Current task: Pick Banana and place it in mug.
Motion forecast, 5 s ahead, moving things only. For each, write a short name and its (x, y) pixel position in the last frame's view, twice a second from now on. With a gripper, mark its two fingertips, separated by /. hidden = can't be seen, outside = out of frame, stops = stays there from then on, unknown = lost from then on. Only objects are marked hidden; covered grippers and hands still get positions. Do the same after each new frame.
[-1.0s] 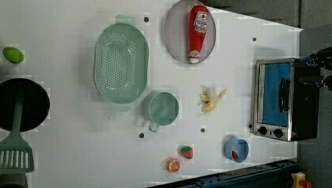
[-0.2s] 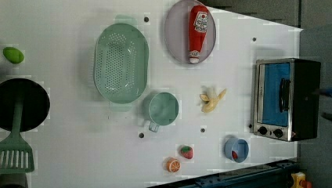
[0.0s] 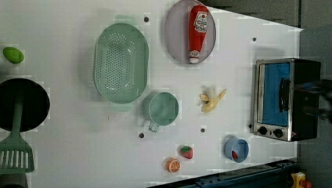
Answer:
peeled toy banana: (212, 100) (212, 100) (212, 100) (212, 100) (211, 99) (223, 101) (259, 104) (279, 109) (222, 121) (174, 120) (166, 112)
black robot gripper: (293, 88)/(302, 110) (222, 99)/(238, 110) (206, 103)/(222, 113) (203, 97)/(217, 107) (204, 97)/(214, 103) (214, 99)/(225, 104) (249, 102)/(260, 107) (269, 105)/(281, 111) (211, 118)/(225, 125) (165, 118)/(178, 128) (165, 108)/(178, 124)

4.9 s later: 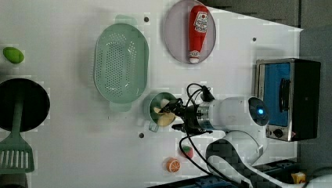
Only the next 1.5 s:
black robot gripper: (159, 112)/(172, 127) (184, 97)/(197, 116) (228, 84)/(240, 107) (301, 76)/(310, 104)

